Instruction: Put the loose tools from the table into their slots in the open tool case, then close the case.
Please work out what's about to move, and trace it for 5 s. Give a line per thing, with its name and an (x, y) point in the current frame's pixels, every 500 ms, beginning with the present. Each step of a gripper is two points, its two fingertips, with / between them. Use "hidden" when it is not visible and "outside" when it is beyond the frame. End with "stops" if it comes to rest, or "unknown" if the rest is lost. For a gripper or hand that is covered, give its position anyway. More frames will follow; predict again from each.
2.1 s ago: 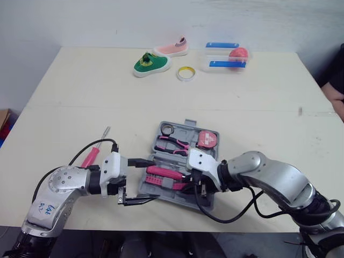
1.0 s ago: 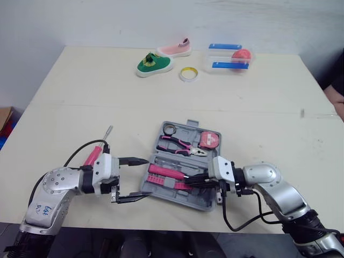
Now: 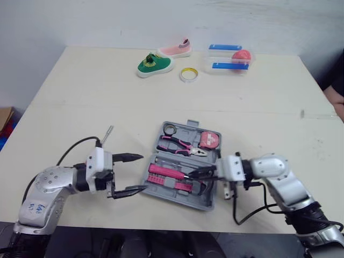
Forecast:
pink-handled screwdriver: (97, 150) (97, 150) (94, 153) (94, 153) (98, 151) (99, 150) (157, 165) (181, 193) stops
left gripper: (144, 156)/(148, 187) (58, 144)/(78, 161) (45, 146)/(69, 160) (51, 148)/(76, 158) (80, 150)/(98, 157) (95, 154)/(102, 157) (144, 161)/(145, 172) (171, 183)/(168, 193) (177, 173)/(172, 191) (184, 164)/(176, 190) (177, 187)/(176, 190)
right gripper: (188, 174)/(188, 176) (278, 129)/(264, 156) (294, 134)/(276, 156) (279, 137)/(264, 161) (241, 137)/(232, 168) (237, 137)/(227, 167) (236, 148)/(229, 179) (237, 163)/(232, 195) (239, 163)/(233, 194) (240, 162)/(233, 193) (243, 162)/(235, 192)

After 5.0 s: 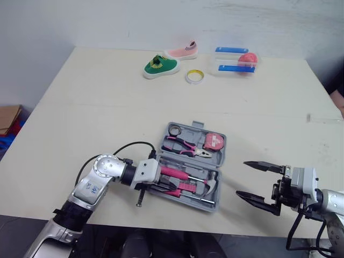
grey tool case: (186, 167) (187, 168) (186, 168) (186, 169) (186, 167) (185, 159) (185, 153) (183, 151) (181, 150) (179, 148) (180, 146)
pink-handled hammer: (184, 176) (185, 177) (185, 177) (185, 178) (184, 176) (184, 169) (183, 163) (182, 162) (180, 161) (178, 159) (179, 157)
pink-handled screwdriver: (181, 193) (181, 194) (181, 195) (181, 195) (181, 194) (182, 185) (183, 180) (182, 179) (179, 178) (177, 175) (178, 173)
left gripper: (177, 187)/(176, 190) (178, 188)/(177, 191) (172, 175)/(171, 178) (165, 162)/(165, 164) (160, 151)/(160, 153) (159, 147)/(159, 149) (148, 137)/(153, 144) (143, 125)/(150, 135) (158, 128)/(158, 131) (159, 127)/(158, 130) (157, 125)/(157, 128)
right gripper: (243, 162)/(235, 192) (244, 163)/(236, 192) (236, 166)/(231, 186) (228, 169)/(225, 179) (220, 169)/(220, 171) (217, 156)/(217, 158) (226, 139)/(221, 145) (231, 129)/(224, 137) (211, 135)/(211, 137) (206, 133)/(206, 136) (208, 129)/(207, 132)

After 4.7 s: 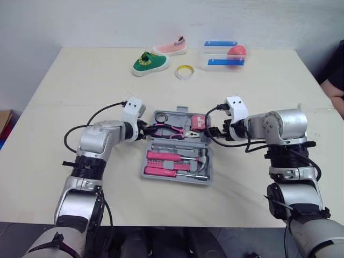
grey tool case: (178, 148) (182, 145) (185, 141) (186, 156) (187, 162) (189, 162) (189, 160) (189, 157) (191, 155) (189, 154) (183, 153)
pink-handled screwdriver: (176, 174) (179, 172) (183, 170) (183, 173) hidden hidden hidden hidden hidden hidden hidden
left gripper: (159, 126)/(158, 129) (156, 124)/(157, 127) (154, 122)/(155, 125) (132, 138)/(138, 146) (119, 140)/(127, 150) (153, 127)/(154, 129) (164, 133)/(164, 135) (166, 143)/(166, 146) (184, 135)/(183, 139) (203, 150)/(203, 153) (202, 152)/(202, 154)
right gripper: (204, 131)/(204, 134) (210, 128)/(209, 130) (216, 124)/(214, 127) (233, 142)/(227, 152) (244, 164)/(239, 175) (232, 188)/(232, 191) (217, 185)/(217, 188) (211, 169)/(211, 171) (221, 161)/(220, 163) (212, 164)/(212, 167) (197, 168)/(197, 170)

